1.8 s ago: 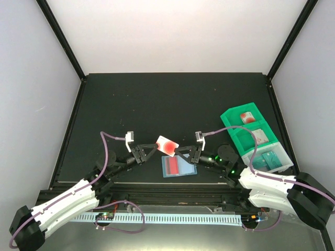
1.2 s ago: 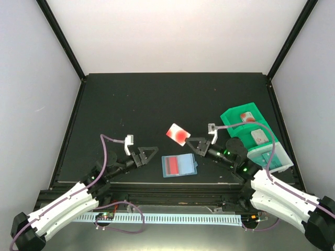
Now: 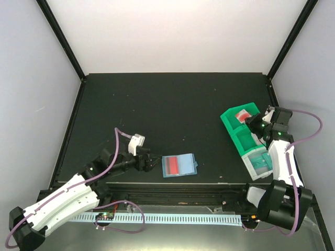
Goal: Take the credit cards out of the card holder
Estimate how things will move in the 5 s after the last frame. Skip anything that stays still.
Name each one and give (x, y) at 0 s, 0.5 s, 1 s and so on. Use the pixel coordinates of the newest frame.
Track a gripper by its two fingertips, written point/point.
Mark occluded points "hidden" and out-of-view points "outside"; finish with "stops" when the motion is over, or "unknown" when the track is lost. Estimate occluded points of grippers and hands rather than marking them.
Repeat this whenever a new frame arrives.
robot's left gripper: (150, 151)/(161, 157) (151, 146)/(163, 156) (149, 145)/(162, 154) (148, 144)/(161, 152) (147, 144)/(161, 151) (147, 143)/(161, 151) (149, 149)/(162, 154) (154, 151)/(164, 154) (157, 157)/(165, 158) (159, 164)/(166, 164) (161, 164)/(167, 163)
robot's right gripper: (246, 119)/(246, 119) (249, 120)/(249, 120) (251, 115)/(251, 115) (252, 117)/(252, 117) (254, 116)/(254, 116) (254, 116)/(255, 118) (254, 111)/(256, 115) (238, 112)/(240, 115) (215, 132)/(218, 134) (200, 147)/(203, 148) (184, 160)/(188, 160)

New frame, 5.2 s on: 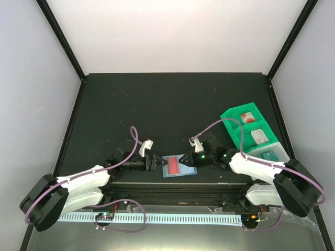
robot's left gripper: (161, 163)/(167, 162) (159, 165)/(165, 164) (161, 164)/(167, 162) (164, 166)/(170, 163) (167, 165)/(171, 163) (172, 164)/(175, 162) (170, 166)/(170, 166) (169, 167)/(169, 167) (166, 166)/(166, 166) (167, 165)/(169, 165) (172, 165)/(174, 165)
robot's right gripper: (179, 161)/(183, 161) (174, 164)/(178, 164) (176, 164)/(179, 165) (177, 165)/(178, 165) (177, 164)/(178, 165) (178, 164)/(178, 164) (181, 163)/(184, 163) (189, 160)/(195, 159) (188, 164)/(192, 164) (186, 166)/(189, 166) (188, 164)/(191, 164)

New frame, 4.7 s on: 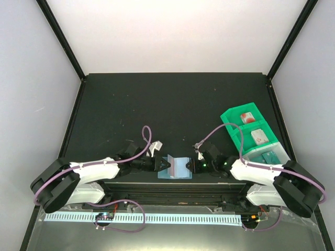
red and white credit card: (171, 165) (174, 165) (177, 165) (178, 167) (178, 167) (178, 167) (178, 167) (178, 167) (176, 167) (170, 163) (162, 155)
robot's left gripper: (168, 165)/(170, 165) (174, 166)/(176, 166) (176, 167)/(178, 166) (173, 166)/(177, 166) (168, 166)/(174, 167) (167, 168)/(173, 168) (173, 167)/(176, 167) (175, 167)/(175, 167) (172, 168)/(172, 168) (168, 164)/(168, 164) (158, 156)/(158, 156)
robot's right gripper: (186, 166)/(189, 166) (189, 161)/(192, 161) (191, 160)/(194, 160) (190, 161)/(193, 161) (184, 165)/(187, 165) (184, 168)/(186, 167) (183, 168)/(185, 168) (183, 168)/(185, 168) (183, 167)/(185, 167) (184, 167)/(186, 167) (175, 159)/(179, 159)

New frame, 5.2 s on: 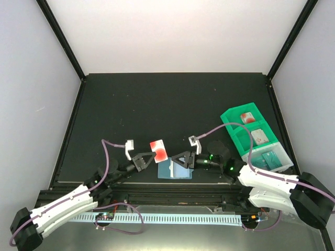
red and white credit card: (159, 151) (160, 152) (162, 153) (165, 161) (167, 171) (168, 171) (168, 154) (169, 147) (172, 146) (176, 143) (189, 133)
robot's left gripper: (155, 153)/(155, 153) (157, 154)/(157, 154) (158, 154)/(158, 154) (154, 156)/(155, 157) (158, 165)/(160, 169) (161, 170)/(161, 170) (159, 154)/(159, 154) (161, 147)/(161, 147) (163, 147)/(163, 147) (161, 149)/(165, 149) (156, 149)/(165, 153)
robot's right gripper: (172, 158)/(175, 159) (167, 158)/(170, 159) (168, 159)/(168, 159) (173, 167)/(173, 167) (177, 177)/(177, 177) (178, 178)/(178, 176) (180, 164)/(181, 162) (179, 155)/(180, 155) (178, 152)/(178, 153) (181, 151)/(181, 151) (189, 142)/(189, 142)

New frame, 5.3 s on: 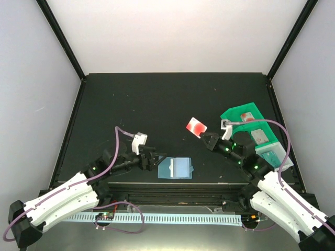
red and white credit card: (196, 128) (219, 121) (236, 118) (244, 117) (246, 117) (246, 118) (246, 118) (247, 118) hidden hidden hidden
robot's left gripper: (155, 150)/(166, 156) (156, 151)/(168, 160) (157, 152)/(168, 161) (156, 151)/(167, 161) (154, 149)/(166, 158) (154, 148)/(165, 157) (154, 147)/(165, 156) (154, 147)/(165, 156) (153, 147)/(164, 156) (151, 148)/(163, 156) (145, 145)/(159, 150)
robot's right gripper: (201, 134)/(201, 134) (223, 128)/(223, 128) (238, 121)/(238, 121) (245, 117)/(245, 117) (248, 117)/(248, 117) (247, 118)/(247, 118) (250, 116)/(250, 116) (252, 116)/(252, 116) (254, 117)/(255, 119) (252, 113)/(255, 117) (229, 111)/(234, 116)

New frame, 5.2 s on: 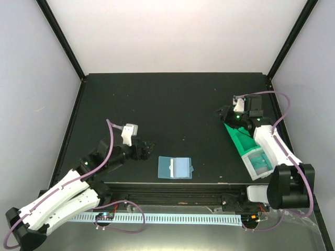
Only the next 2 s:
robot's left gripper: (140, 139)/(155, 143) (130, 130)/(148, 133) (128, 131)/(145, 134) (127, 133)/(142, 137) (128, 132)/(142, 136)
robot's right gripper: (215, 113)/(221, 117) (204, 122)/(216, 123) (209, 136)/(221, 133) (212, 137)/(225, 132) (212, 136)/(225, 132)

